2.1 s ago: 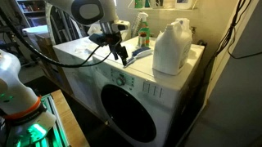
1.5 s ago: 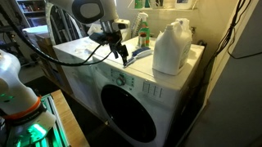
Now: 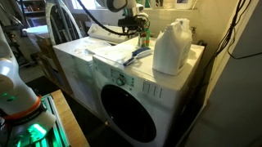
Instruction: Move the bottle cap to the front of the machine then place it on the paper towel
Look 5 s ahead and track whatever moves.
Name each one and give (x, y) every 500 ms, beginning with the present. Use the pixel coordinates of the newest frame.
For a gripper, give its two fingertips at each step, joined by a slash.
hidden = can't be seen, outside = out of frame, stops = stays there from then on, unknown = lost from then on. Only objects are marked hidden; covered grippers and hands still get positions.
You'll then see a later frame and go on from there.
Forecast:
small white bottle cap: hidden hidden hidden hidden hidden hidden (138, 42) (132, 41) (125, 42) (121, 44) (121, 47)
gripper: (141, 37)/(129, 38) (144, 43)/(133, 44) (145, 45)/(135, 46) (145, 47)/(135, 49) (146, 49)/(137, 50) (145, 50)/(141, 50) (142, 46)/(137, 46) (135, 42)/(131, 42) (128, 43)/(123, 42) (124, 45)/(120, 44) (123, 51)/(119, 50)

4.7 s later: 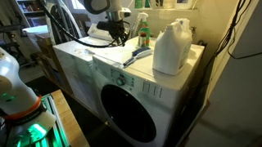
small white bottle cap: (121, 45) (120, 49) (120, 53) (120, 56) stops
gripper: (124, 46)/(119, 45) (124, 54)/(121, 53) (122, 58)/(119, 57) (122, 54)/(114, 52) (120, 49)/(110, 48) (118, 43)/(107, 44) (118, 47)/(105, 47) (126, 48)/(113, 50) (124, 50)/(113, 52) (124, 51)/(116, 55) (125, 53)/(119, 58)

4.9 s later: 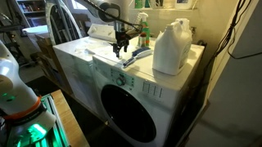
gripper: (125, 52)/(118, 57) (125, 55)/(119, 60) (125, 57)/(121, 61) (124, 58)/(123, 59) (124, 58)/(123, 58) (126, 51)/(125, 52) (124, 41)/(124, 41) (119, 30)/(119, 30) (126, 39)/(121, 40) (128, 43)/(119, 45) (128, 44)/(116, 46)

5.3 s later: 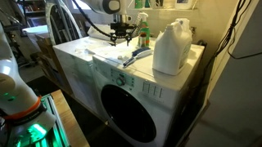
gripper: (127, 46)/(116, 46) (129, 46)/(118, 46) (130, 49)/(120, 47) (130, 53)/(121, 51) (129, 57)/(122, 55) (127, 56)/(125, 56) (127, 56)/(126, 55) (127, 44)/(126, 44) (126, 41)/(125, 41) (129, 45)/(123, 45) (131, 48)/(121, 47)

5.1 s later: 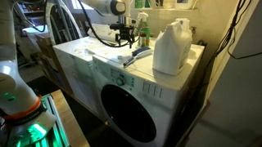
gripper: (131, 48)/(121, 47) (130, 52)/(120, 50) (128, 55)/(120, 53) (126, 55)/(124, 55) (125, 55)/(125, 55) (129, 47)/(129, 47) (128, 32)/(128, 32) (128, 35)/(128, 35) (128, 43)/(128, 43) (128, 47)/(128, 47) (129, 49)/(128, 50)

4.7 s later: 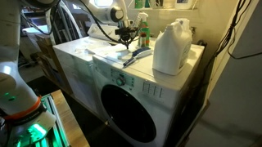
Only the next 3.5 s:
gripper: (128, 49)/(128, 49) (131, 48)/(127, 49) (136, 46)/(127, 49) (140, 46)/(130, 49) (142, 44)/(133, 48) (137, 38)/(127, 42) (128, 32)/(117, 34) (123, 33)/(112, 35)

